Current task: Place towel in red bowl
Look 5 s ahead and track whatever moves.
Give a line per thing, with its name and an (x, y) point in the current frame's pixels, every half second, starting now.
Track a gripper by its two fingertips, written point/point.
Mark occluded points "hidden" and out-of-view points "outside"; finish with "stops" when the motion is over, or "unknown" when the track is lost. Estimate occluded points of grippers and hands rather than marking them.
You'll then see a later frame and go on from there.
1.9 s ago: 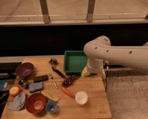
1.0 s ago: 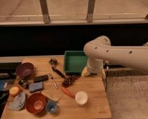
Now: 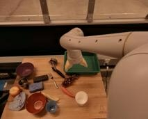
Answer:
robot's right gripper: (69, 71)/(85, 66) (52, 75)/(68, 66) (52, 74)/(68, 66) (42, 73)/(58, 63) (22, 76)/(37, 63) (23, 76)/(37, 63) (16, 89)/(31, 74) (12, 95)/(27, 80) (10, 96)/(25, 81) (6, 102)/(20, 87) (7, 106)/(21, 93)

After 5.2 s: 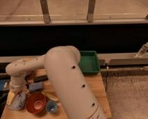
grey-blue towel: (18, 102) (18, 103) (17, 103) (15, 108) (14, 108) (14, 102) (15, 94) (25, 94) (34, 100) (35, 101) (37, 102)
robot's right gripper: (9, 107)/(23, 94) (10, 108)/(23, 95) (10, 109)/(23, 96) (14, 107)/(20, 101) (16, 104)/(17, 103) (16, 98)/(17, 97) (16, 88)/(17, 87) (28, 89)/(29, 88) (37, 97)/(38, 97) (29, 104)/(38, 97) (24, 105)/(39, 93)

